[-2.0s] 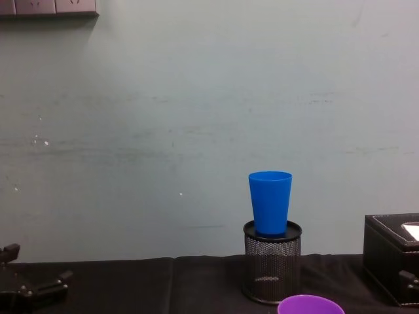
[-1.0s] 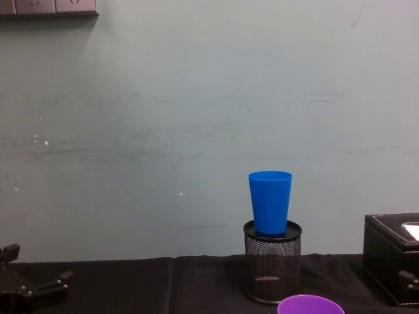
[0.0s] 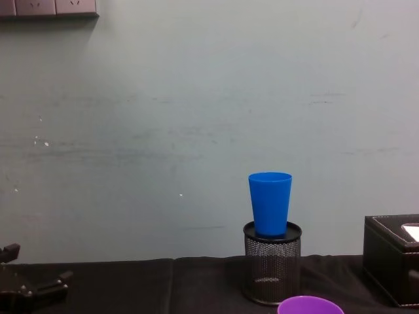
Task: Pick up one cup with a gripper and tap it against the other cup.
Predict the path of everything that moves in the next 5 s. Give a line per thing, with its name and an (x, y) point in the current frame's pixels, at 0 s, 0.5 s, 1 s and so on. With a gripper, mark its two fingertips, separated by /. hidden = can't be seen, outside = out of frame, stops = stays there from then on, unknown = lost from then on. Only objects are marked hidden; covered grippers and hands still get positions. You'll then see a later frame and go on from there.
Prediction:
purple plastic cup: (310, 310) (310, 310) (310, 310) (310, 310) (308, 309) (308, 309) (308, 309) (308, 305) (309, 287) (312, 263) (314, 238)
right gripper: (410, 276)/(418, 253) outside outside outside (291, 313)/(332, 304) (283, 313)/(323, 300) (280, 313)/(320, 300) (280, 308)/(318, 296) (281, 277)/(321, 258) (282, 248)/(324, 231) (284, 218)/(327, 204)

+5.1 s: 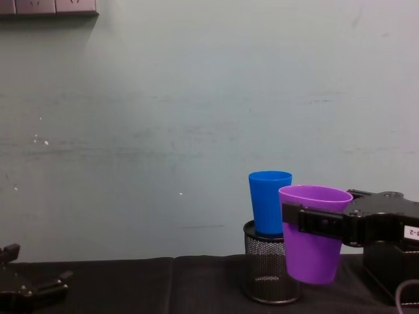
purple plastic cup: (314, 234) (314, 234) (314, 234) (314, 234) (314, 234) (314, 234) (303, 232) (284, 223) (279, 211) (275, 210) (272, 203)
right gripper: (284, 213)/(327, 199) (284, 213)/(327, 199) (284, 213)/(327, 199) (284, 213)/(327, 199) (284, 213)/(327, 199) (284, 213)/(327, 199) (275, 213)/(316, 200) (259, 205)/(296, 195) (255, 195)/(290, 185) (251, 194)/(286, 185) (249, 186)/(284, 179)

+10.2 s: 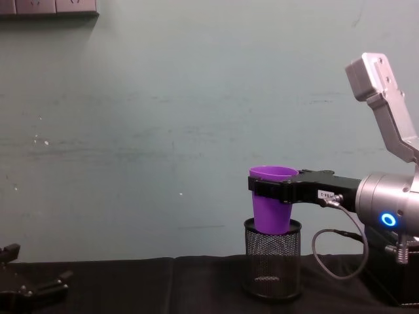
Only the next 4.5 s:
purple plastic cup: (273, 200) (288, 225) (302, 250) (317, 284) (323, 303) (323, 307) (322, 310) stops
right gripper: (249, 183)/(284, 176) (262, 207)/(300, 196) (275, 231)/(315, 217) (289, 271)/(331, 252) (293, 305)/(335, 281) (293, 313)/(334, 291) (291, 313)/(335, 289) (300, 309)/(347, 283) (329, 298)/(377, 272) (357, 287)/(407, 262)

